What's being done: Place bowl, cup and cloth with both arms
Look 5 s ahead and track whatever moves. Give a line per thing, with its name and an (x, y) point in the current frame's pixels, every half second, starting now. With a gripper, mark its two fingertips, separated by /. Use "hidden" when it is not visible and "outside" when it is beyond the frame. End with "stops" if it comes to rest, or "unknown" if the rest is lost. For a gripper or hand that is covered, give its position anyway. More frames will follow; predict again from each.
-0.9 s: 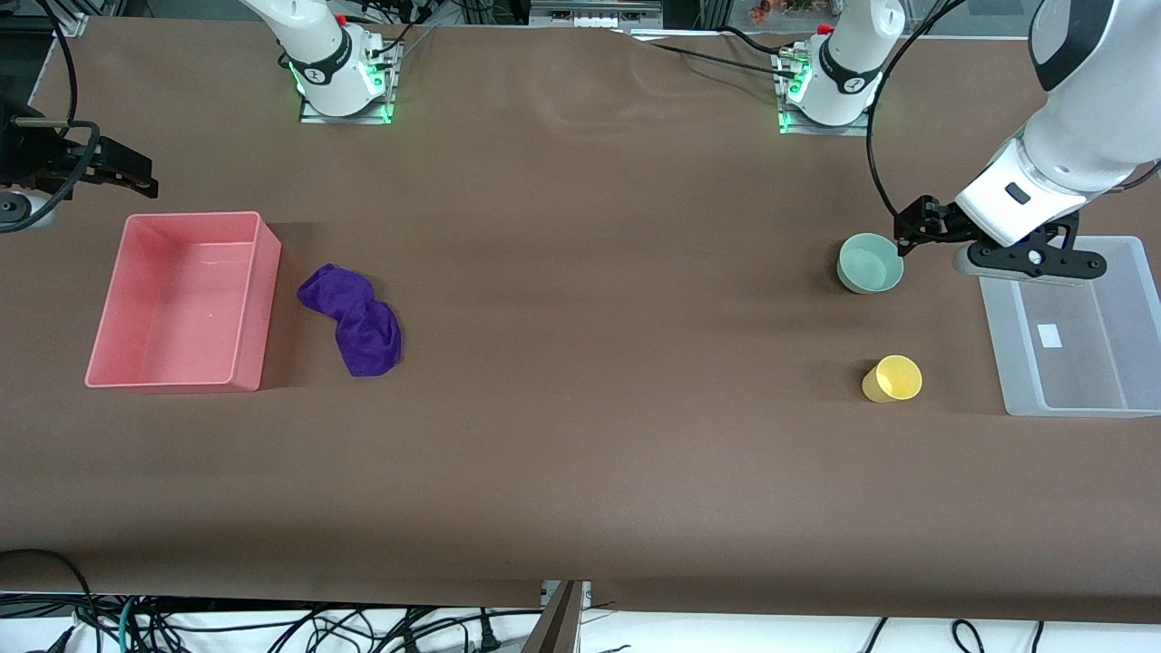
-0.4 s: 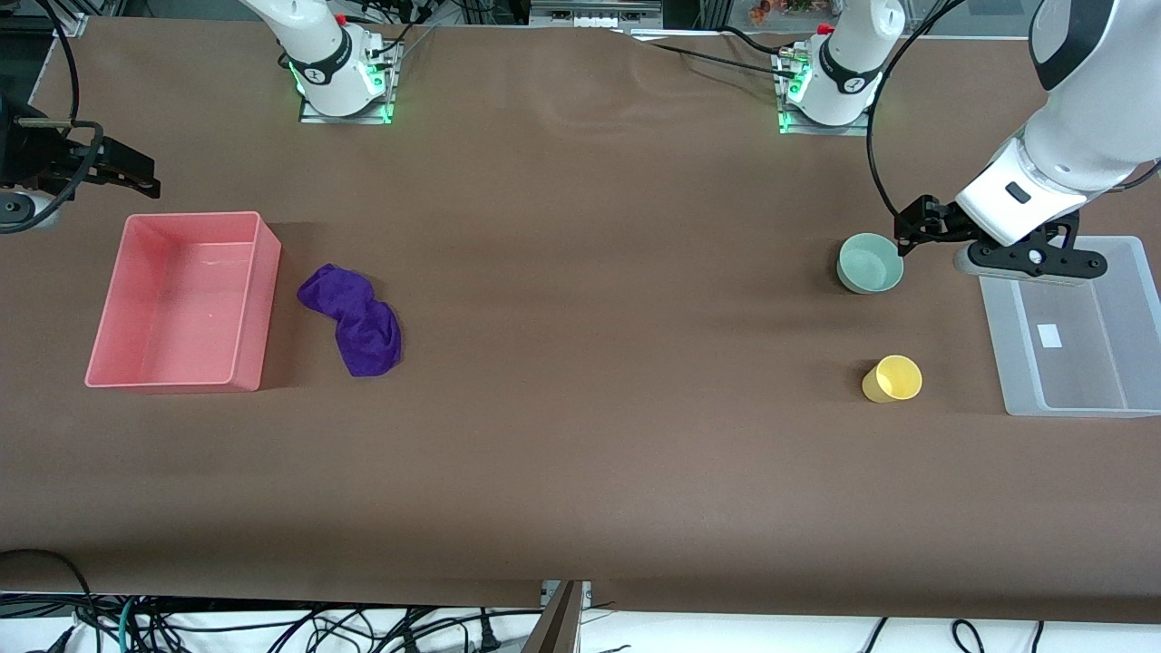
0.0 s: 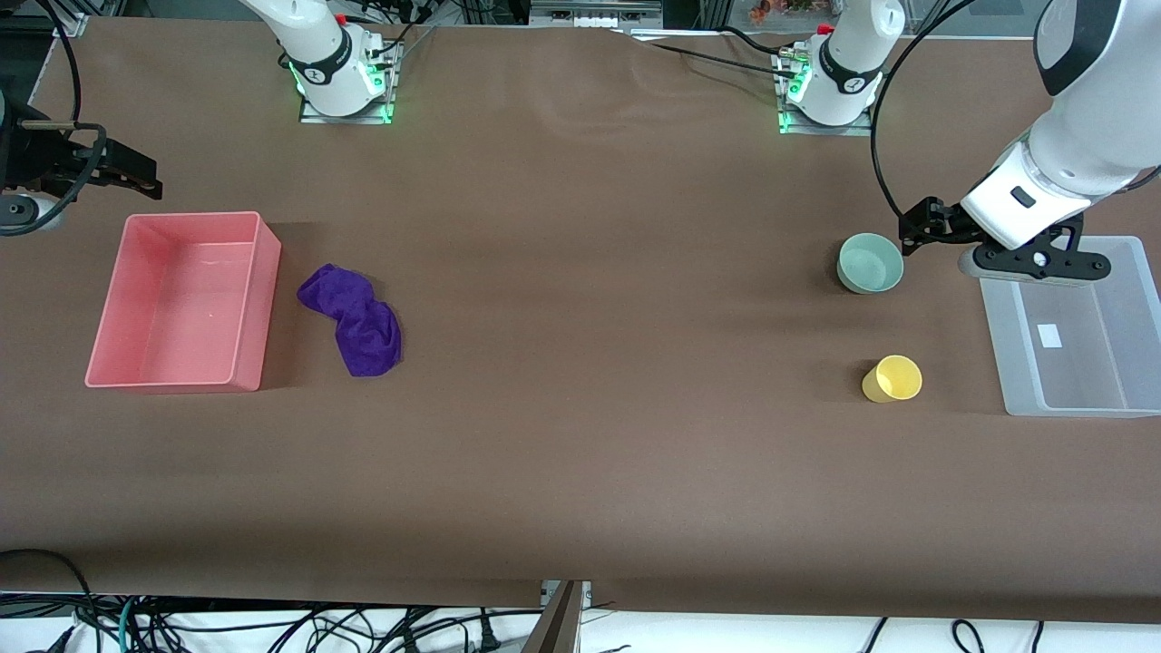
purple cloth: (354, 319) (354, 319) (354, 319) (354, 319) (355, 321) (357, 322) (337, 312) (258, 295) (192, 289) (194, 298) (198, 307)
pale green bowl: (869, 265) (869, 265) (869, 265) (869, 265) (869, 265) (870, 265) (886, 270) (948, 274) (1078, 297) (1071, 307) (1060, 317)
robot's left gripper: (907, 249)/(977, 256) (919, 249)/(988, 254) (943, 254)/(1006, 260) (911, 263)/(961, 281) (883, 266)/(925, 286) (884, 276)/(902, 286) (903, 287)/(905, 287) (986, 292)/(988, 293) (1107, 317)/(1108, 318) (1083, 334)/(1088, 336) (1094, 331)/(1130, 356)
robot's right gripper: (79, 194)/(156, 192) (107, 211)/(181, 207) (154, 251)/(221, 247) (258, 321)/(310, 316) (324, 308)/(370, 302) (348, 306)/(385, 301) (337, 296)/(342, 295) (220, 271)/(226, 270) (165, 266)/(170, 265) (149, 280)/(162, 276) (121, 289)/(168, 274)

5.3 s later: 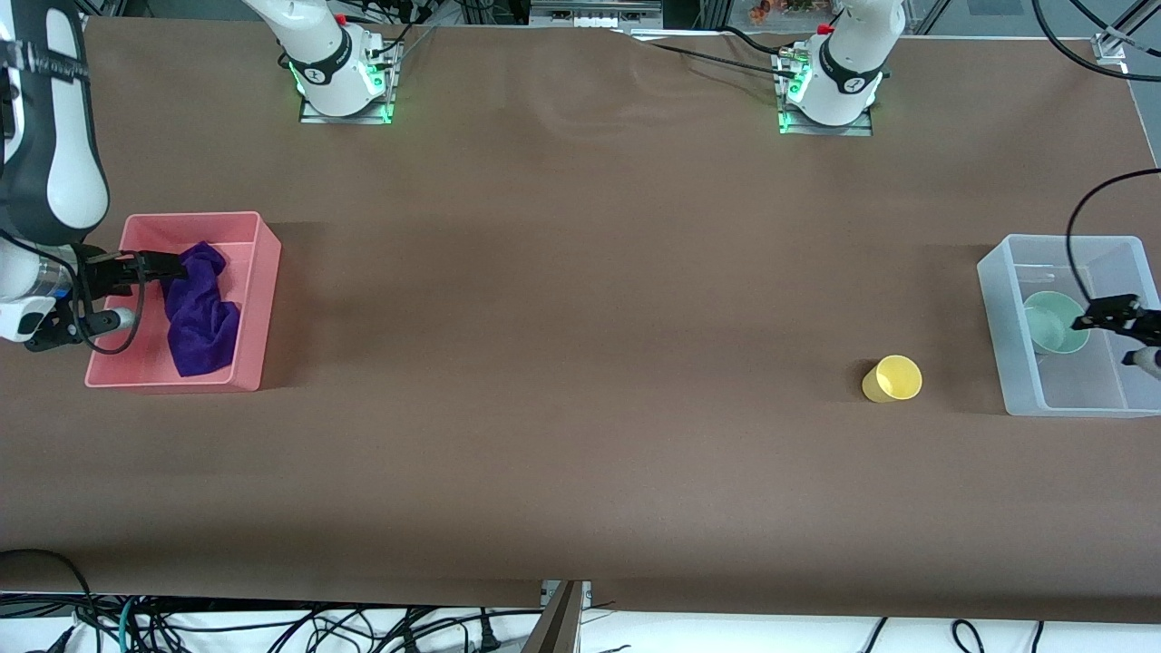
yellow cup: (893, 379) (893, 379) (893, 379) (892, 377) (921, 366) (1027, 334) (1088, 326) (1090, 331) (1076, 341) stops
robot's left gripper: (1077, 325)/(1124, 356) (958, 347)/(1005, 369) (914, 368)/(953, 383) (901, 372)/(923, 380) (919, 374)/(921, 374) (1037, 330)/(1039, 330) (1124, 338)/(1126, 339) (1125, 340)/(1126, 340) (1117, 338)/(1142, 353) (1120, 324)/outside (1030, 305)/(1091, 337)
robot's right gripper: (132, 289)/(184, 273) (164, 282)/(222, 274) (121, 267)/(189, 265) (102, 239)/(174, 238) (95, 232)/(168, 231) (85, 232)/(159, 232) (75, 235)/(151, 235) (79, 236)/(155, 235) (89, 236)/(166, 234) stops

